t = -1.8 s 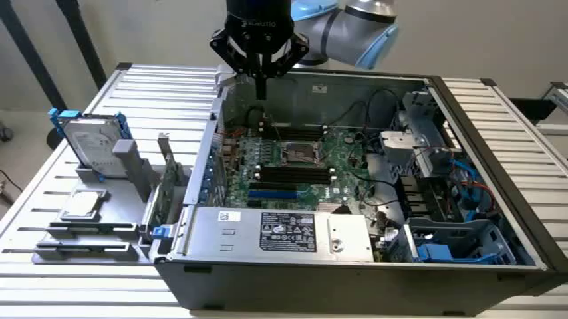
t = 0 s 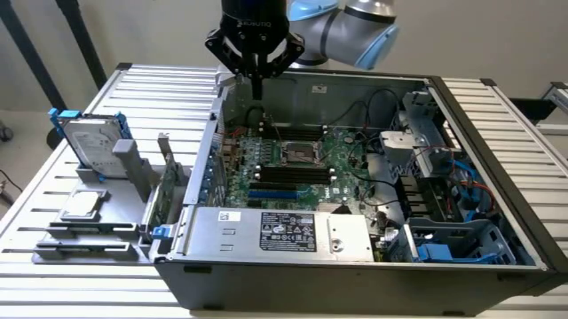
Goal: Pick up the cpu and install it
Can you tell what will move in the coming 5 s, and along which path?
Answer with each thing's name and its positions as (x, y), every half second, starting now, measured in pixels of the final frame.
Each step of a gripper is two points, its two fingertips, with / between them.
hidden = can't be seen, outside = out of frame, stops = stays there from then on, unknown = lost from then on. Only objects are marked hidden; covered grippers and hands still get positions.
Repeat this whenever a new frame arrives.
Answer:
gripper: (259, 97)/(258, 97) (244, 98)/(243, 98) (229, 99)/(228, 99) (213, 99)/(213, 99) (198, 100)/(198, 100) (182, 100)/(182, 100) (167, 100)/(166, 100) (151, 101)/(151, 101) (135, 102)/(135, 102) (120, 102)/(119, 102) (104, 103)/(103, 103)

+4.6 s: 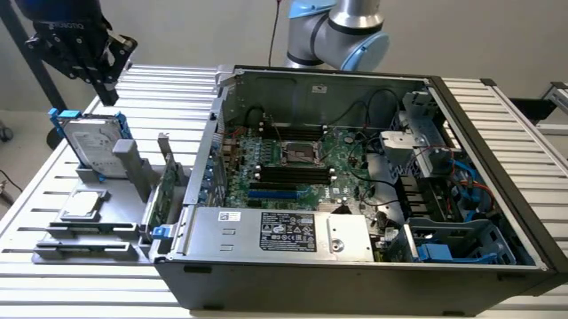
gripper: (116, 102)/(116, 102) (101, 103)/(100, 103) (85, 104)/(84, 104) (69, 105)/(68, 105) (53, 106)/(53, 106) (37, 108)/(37, 108) (36, 108)/(35, 108) (36, 108)/(35, 108) (36, 108)/(35, 108) (41, 108)/(31, 108) (49, 111)/(24, 109)

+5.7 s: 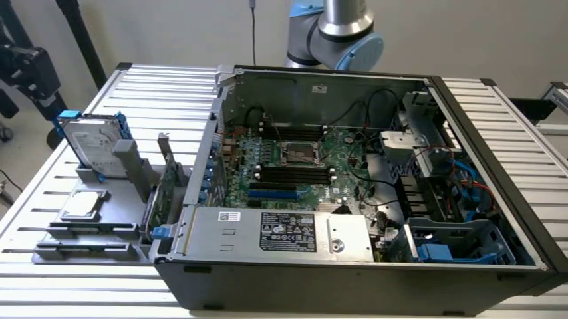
gripper: (58, 117)/(22, 115) (61, 122)/(25, 120) (64, 127)/(29, 125) (69, 132)/(34, 130) (75, 137)/(40, 136) (76, 145)/(41, 144) (75, 154)/(40, 153) (75, 162)/(40, 161) (76, 170)/(41, 169) (79, 174)/(44, 173) (81, 178)/(47, 178)

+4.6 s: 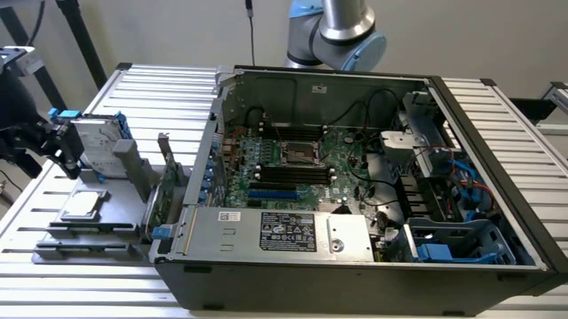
gripper: (79, 175)/(44, 174) (82, 179)/(47, 178) (85, 183)/(51, 182) (87, 186)/(54, 186) (90, 190)/(57, 189) (92, 192)/(59, 191) (92, 192)/(59, 191) (92, 192)/(59, 191) (93, 192)/(56, 191) (95, 195)/(59, 194) (97, 198)/(61, 197)

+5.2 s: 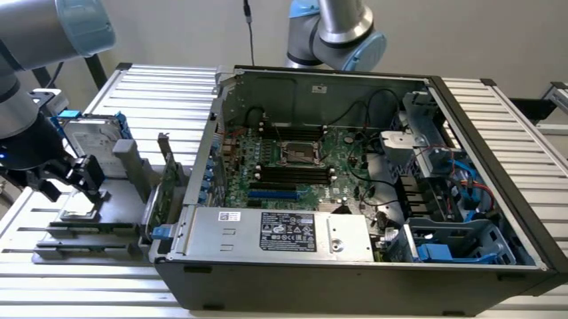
gripper: (98, 199)/(62, 198) (100, 202)/(65, 201) (101, 202)/(66, 202) (101, 202)/(66, 202) (101, 203)/(66, 202) (102, 202)/(67, 201) (102, 202)/(68, 201) (103, 203)/(69, 202) (104, 205)/(69, 204) (104, 205)/(70, 204) (101, 206)/(75, 205)

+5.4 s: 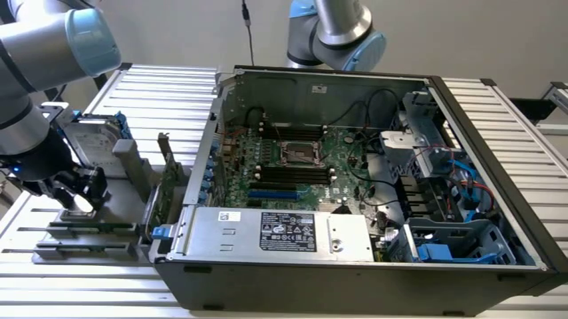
silver square CPU: (83, 204) (83, 204) (83, 204) (82, 204) (82, 204) (80, 202) (78, 198) (74, 190) (70, 181) (66, 173) (62, 165)
gripper: (101, 206)/(75, 205) (101, 206)/(75, 205) (101, 206)/(76, 205) (101, 206)/(77, 205) (100, 206)/(75, 205) (98, 205)/(74, 204) (96, 202)/(71, 201) (91, 195)/(66, 194) (87, 187)/(61, 186) (85, 179)/(57, 177) (83, 170)/(55, 168)

